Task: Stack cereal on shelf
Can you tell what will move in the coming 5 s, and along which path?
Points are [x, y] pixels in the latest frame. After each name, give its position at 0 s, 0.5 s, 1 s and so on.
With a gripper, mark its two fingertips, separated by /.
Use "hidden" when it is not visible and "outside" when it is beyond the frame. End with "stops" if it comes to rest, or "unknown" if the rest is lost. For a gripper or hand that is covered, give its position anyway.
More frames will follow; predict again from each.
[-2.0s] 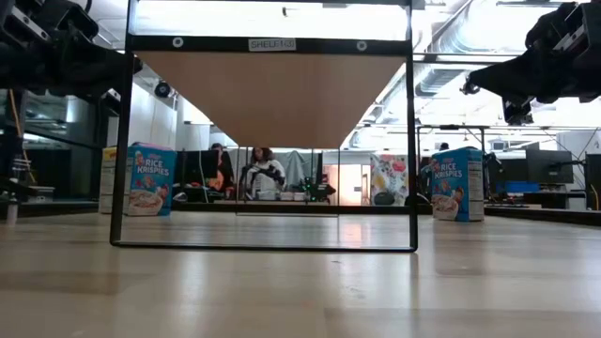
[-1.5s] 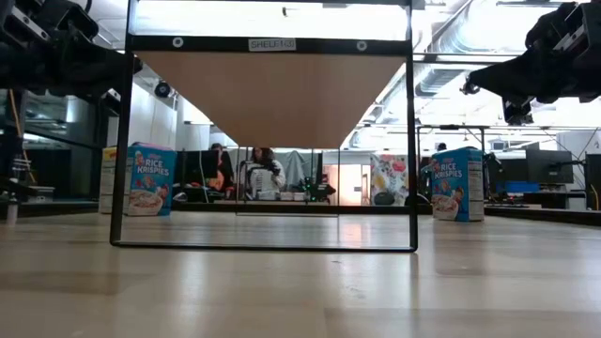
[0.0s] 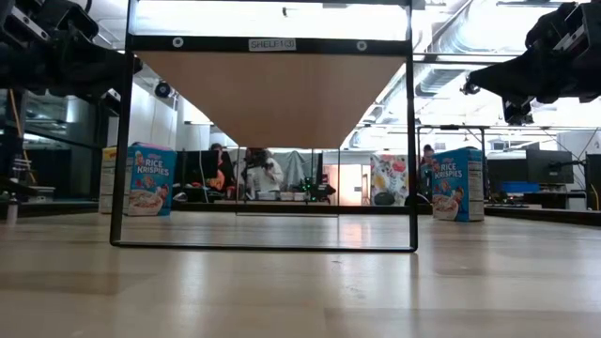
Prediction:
robot's right gripper: [470, 78]/[470, 78] [470, 78]/[470, 78] [470, 78]/[470, 78] [470, 78]/[470, 78] [470, 78]/[470, 78] [470, 78]/[470, 78] [470, 78]/[470, 78] [469, 67]/[469, 67] [460, 35]/[460, 39] [447, 123]/[474, 127] [443, 160]/[471, 158]

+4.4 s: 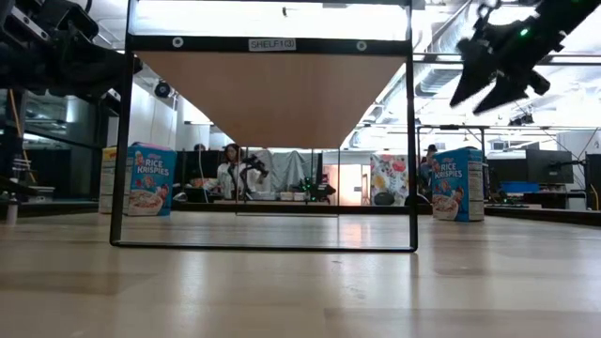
blue Rice Krispies box: [457, 184] [457, 184] [457, 184] [456, 184] [454, 176] [423, 89] [380, 35] [359, 35] [349, 51] hidden hidden
robot's right gripper: [450, 109]/[473, 117] [444, 156]/[473, 154] [445, 173]/[472, 170] [452, 175]/[468, 173] [452, 169]/[463, 169] [429, 71]/[435, 81] [393, 24]/[398, 35] [367, 32]/[372, 41] [355, 54]/[360, 61] [336, 72]/[344, 76] [331, 85]/[339, 88]

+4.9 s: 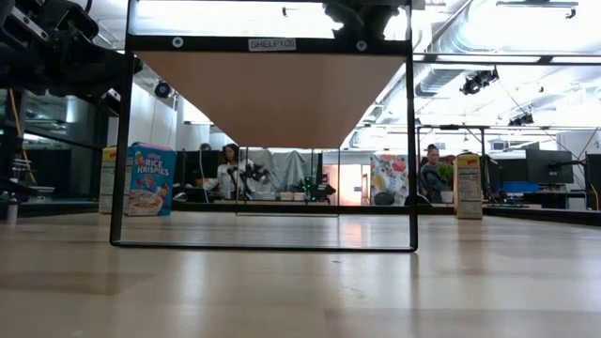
robot's right gripper: [331, 80]/[339, 84] [330, 86]/[337, 91] [325, 85]/[336, 92] [325, 84]/[336, 91] [325, 73]/[337, 82] [327, 64]/[337, 75] [339, 31]/[346, 46] [375, 75]/[379, 82] [358, 114]/[359, 114] [348, 110]/[348, 110] [345, 105]/[345, 105]

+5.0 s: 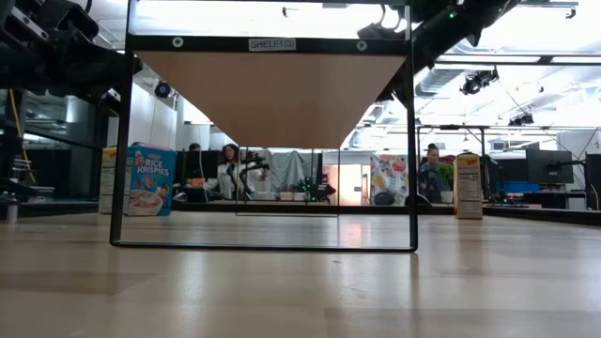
robot's left gripper: [137, 45]/[137, 45] [137, 45]/[137, 45] [137, 45]/[137, 45] [137, 45]/[137, 45] [137, 45]/[137, 45] [137, 45]/[137, 45] [137, 45]/[137, 45] [137, 45]/[137, 45] [142, 46]/[141, 45] [154, 47]/[154, 47] [160, 83]/[170, 74]
robot's right gripper: [345, 105]/[345, 105] [341, 98]/[341, 98] [327, 89]/[327, 89] [326, 94]/[326, 94] [328, 97]/[328, 97] [328, 97]/[328, 97] [348, 83]/[348, 83] [402, 104]/[402, 104] [398, 55]/[398, 55] stops

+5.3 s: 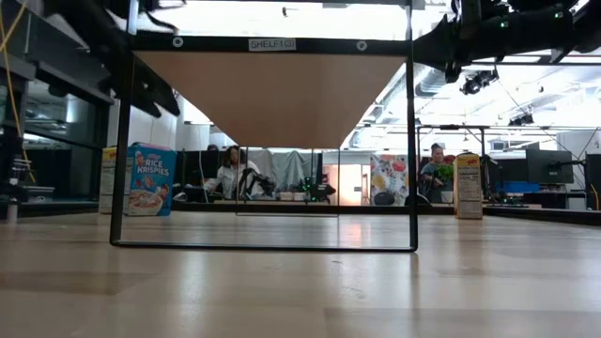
blue Rice Krispies box: [149, 179] [149, 179] [149, 179] [149, 179] [151, 179] [153, 179] [173, 160] [203, 111] [234, 42] [260, 54] hidden
robot's left gripper: [158, 105]/[176, 103] [147, 135]/[165, 137] [140, 155]/[157, 158] [137, 161]/[153, 165] [138, 163]/[152, 164] [141, 163]/[149, 164] [167, 144]/[173, 143] [195, 95]/[200, 92] [232, 29]/[236, 23] [261, 54]/[265, 50] [263, 63]/[267, 59]

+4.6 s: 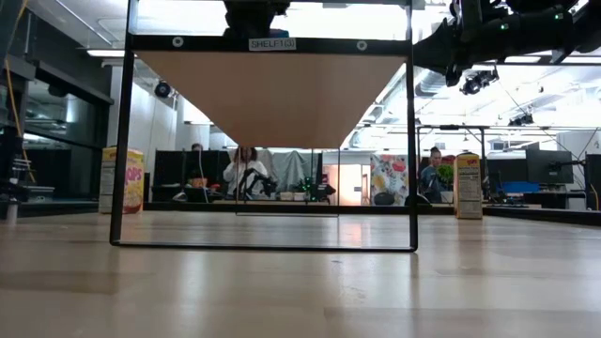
robot's left gripper: [264, 58]/[268, 54] [263, 63]/[267, 58] [264, 67]/[268, 62] [266, 74]/[271, 68] [266, 74]/[270, 69] [267, 75]/[273, 68] [265, 72]/[273, 62] [253, 35]/[260, 24] [231, 62]/[231, 62] [255, 103]/[255, 103] [260, 95]/[260, 95]

